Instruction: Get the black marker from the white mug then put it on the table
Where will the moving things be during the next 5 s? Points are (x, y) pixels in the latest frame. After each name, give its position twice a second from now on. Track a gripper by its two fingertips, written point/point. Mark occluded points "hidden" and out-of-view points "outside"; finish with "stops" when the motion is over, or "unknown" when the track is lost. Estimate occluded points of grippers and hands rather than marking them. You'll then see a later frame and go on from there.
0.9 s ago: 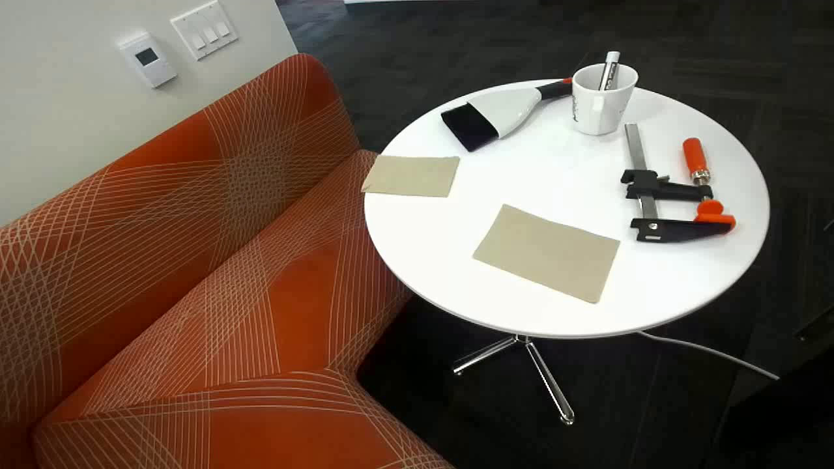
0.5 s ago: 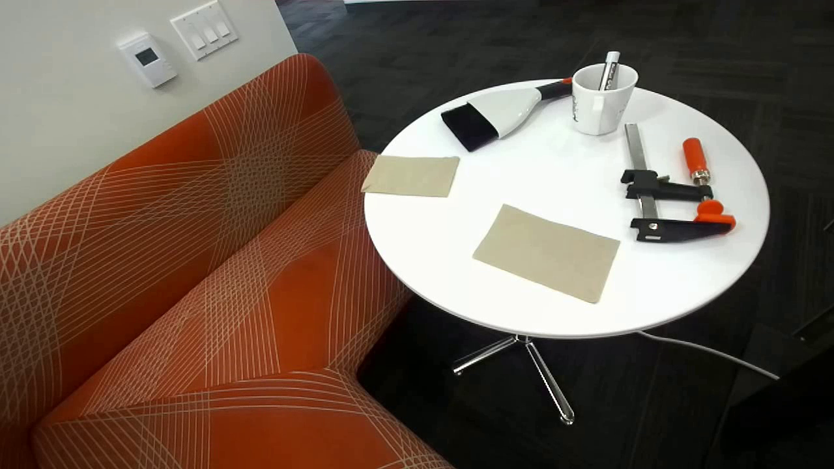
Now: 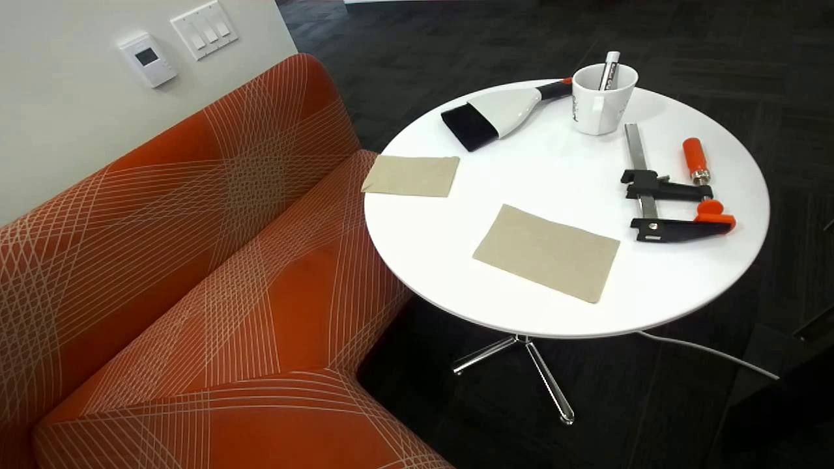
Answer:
gripper: outside outside outside outside outside outside outside (679, 8)/(606, 17) (652, 39)/(598, 46) (628, 61)/(606, 64) (624, 73)/(600, 77)

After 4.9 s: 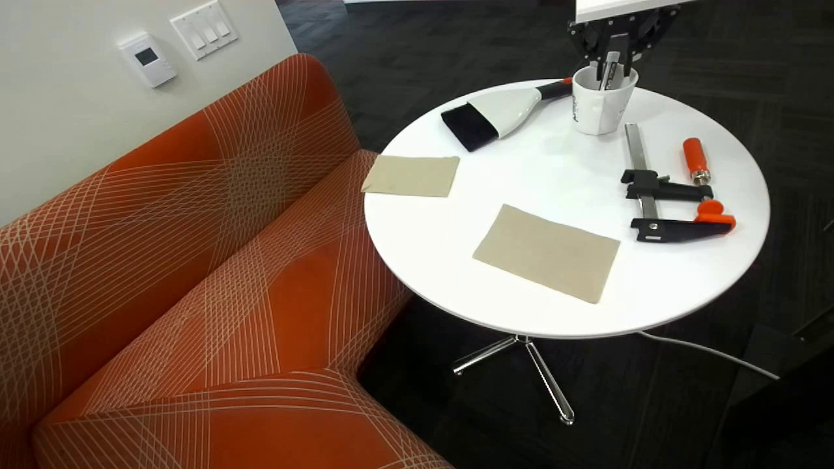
black and white marker: (605, 89) (605, 89) (603, 90) (598, 59) (595, 23) (603, 70) (612, 128) (606, 172) (602, 188) (607, 189) (611, 190)
gripper: (625, 72)/(600, 76) (621, 78)/(597, 82) (611, 84)/(599, 86) (603, 61)/(590, 63) (601, 9)/(586, 12) (600, 42)/(583, 47) (618, 120)/(602, 127) (608, 162)/(594, 168) (592, 177)/(577, 183) (595, 165)/(548, 183) (595, 151)/(536, 174)

